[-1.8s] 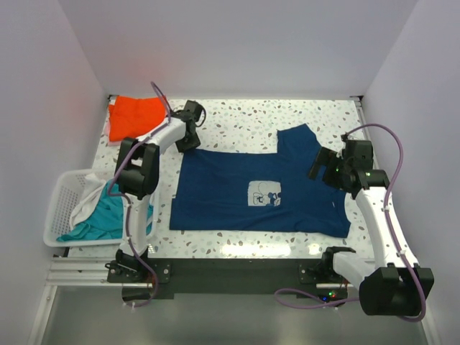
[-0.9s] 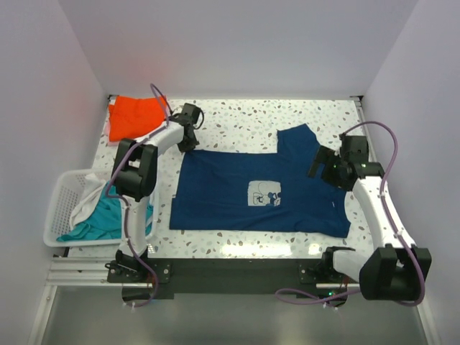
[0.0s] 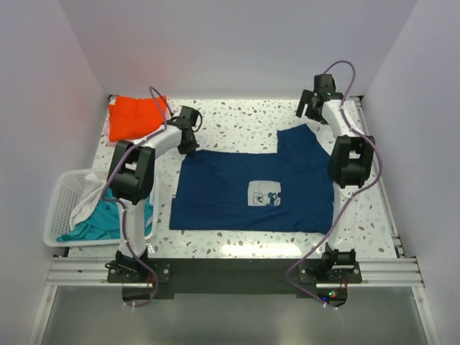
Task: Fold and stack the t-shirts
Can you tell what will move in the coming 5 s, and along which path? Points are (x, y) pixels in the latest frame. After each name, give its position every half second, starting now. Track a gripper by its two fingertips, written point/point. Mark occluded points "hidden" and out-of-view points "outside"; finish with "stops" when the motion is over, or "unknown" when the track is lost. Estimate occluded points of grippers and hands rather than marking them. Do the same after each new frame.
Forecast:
navy blue t-shirt: (262, 188) (262, 188) (262, 188) (262, 188) (262, 188) (262, 194) (260, 201) (259, 203) stops
robot's left gripper: (190, 152)/(190, 152) (190, 152)/(190, 152) (189, 154)/(189, 154) (189, 154)/(189, 154) (188, 153)/(188, 153) (184, 165)/(184, 165) (180, 173)/(180, 173) (180, 182)/(180, 182) (180, 188)/(180, 188) (166, 195)/(182, 185) (170, 189)/(191, 177)
robot's right gripper: (302, 116)/(321, 121) (297, 123)/(313, 125) (304, 124)/(312, 125) (305, 123)/(305, 123) (310, 135)/(310, 135) (321, 150)/(321, 150) (336, 170)/(336, 170) (342, 186)/(342, 186) (343, 198)/(343, 198) (336, 199)/(354, 211) (328, 184)/(351, 199)

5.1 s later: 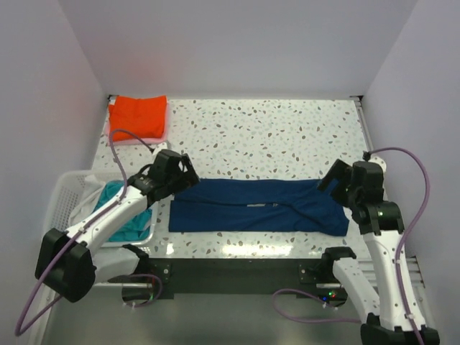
navy blue t-shirt: (259, 206) (259, 205) (258, 196) (253, 190) (248, 186) (243, 183) stops
robot's left gripper: (176, 188)/(197, 178) (191, 195)/(213, 188) (197, 210)/(219, 205) (214, 229)/(236, 224) (236, 236)/(259, 235) (227, 218)/(252, 216) (174, 189)/(197, 178) (177, 192)/(199, 183) (178, 194)/(200, 185) stops
robot's right gripper: (321, 182)/(344, 196) (303, 192)/(324, 204) (293, 162)/(313, 171) (248, 132)/(267, 132) (226, 123)/(244, 123) (226, 118)/(245, 114) (245, 127)/(266, 123) (238, 135)/(259, 129) (240, 134)/(256, 129) (244, 133)/(253, 130) (239, 133)/(247, 130)

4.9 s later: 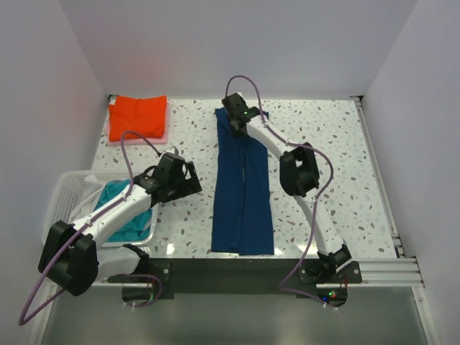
robot's right gripper: (240, 133)/(248, 130) (240, 135)/(244, 134) (244, 134)/(245, 134) (248, 135)/(248, 135) (255, 141)/(255, 141) (259, 145)/(261, 145) (252, 138)/(274, 141) (243, 131)/(264, 129) (252, 137)/(272, 134) (263, 137)/(284, 134) (259, 139)/(282, 136)

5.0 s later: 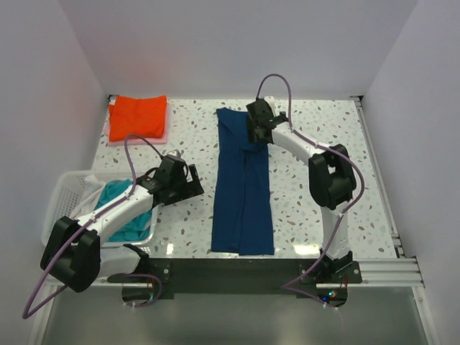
robot's left gripper: (180, 199)/(202, 190) (180, 199)/(202, 190) (181, 200)/(202, 192) (182, 198)/(203, 189) (195, 206)/(217, 201) (200, 249)/(219, 246) (211, 252)/(219, 251) (215, 248)/(215, 248) (215, 254)/(215, 254) (215, 257)/(215, 257) (227, 227)/(227, 227)
robot's right gripper: (259, 137)/(281, 135) (264, 131)/(286, 131) (257, 142)/(278, 140) (257, 144)/(278, 142) (262, 143)/(286, 145) (266, 220)/(287, 223) (259, 241)/(280, 243) (260, 250)/(278, 251) (268, 253)/(268, 253) (269, 258)/(269, 258) (265, 226)/(265, 226)

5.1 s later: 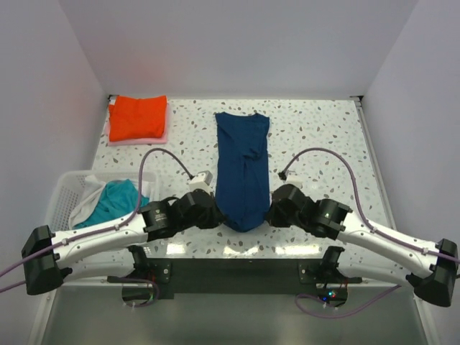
navy blue t-shirt: (243, 172) (243, 161) (243, 159) (243, 158) stops
robot's left gripper: (225, 218)/(225, 218) (226, 181)/(226, 181) (222, 165)/(222, 165) (223, 163)/(223, 163) (222, 161)/(222, 161) (211, 160)/(231, 156) (197, 170)/(218, 164) (195, 199)/(216, 193) (202, 203)/(219, 198) stops
robot's right gripper: (267, 217)/(267, 217) (267, 181)/(267, 181) (265, 164)/(265, 164) (266, 161)/(266, 161) (267, 161)/(267, 161) (254, 150)/(273, 156) (240, 160)/(260, 162) (254, 188)/(275, 192) (248, 186)/(267, 190) (206, 166)/(223, 168) (199, 146)/(216, 148)

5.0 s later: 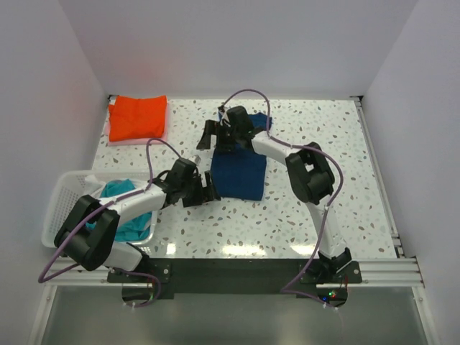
navy blue t-shirt: (241, 155) (241, 155) (241, 155) (241, 155) (241, 155) (240, 159) (239, 169) (236, 188) (236, 192) (236, 180) (235, 172)
robot's left gripper: (202, 203)/(219, 198) (202, 197)/(219, 191) (206, 193)/(215, 190) (203, 190)/(209, 188) (212, 189)/(212, 189) (211, 191)/(211, 191) (211, 202)/(211, 202) (208, 233)/(208, 233) (211, 229)/(211, 229) (210, 202)/(210, 202) (205, 171)/(205, 171)
robot's right gripper: (199, 147)/(216, 149) (211, 139)/(229, 139) (255, 167)/(276, 171) (260, 183)/(281, 187) (257, 193)/(274, 196) (258, 196)/(264, 197) (260, 209)/(260, 209) (265, 229)/(265, 229) (268, 230)/(268, 230) (267, 201)/(267, 201) (266, 178)/(266, 178)

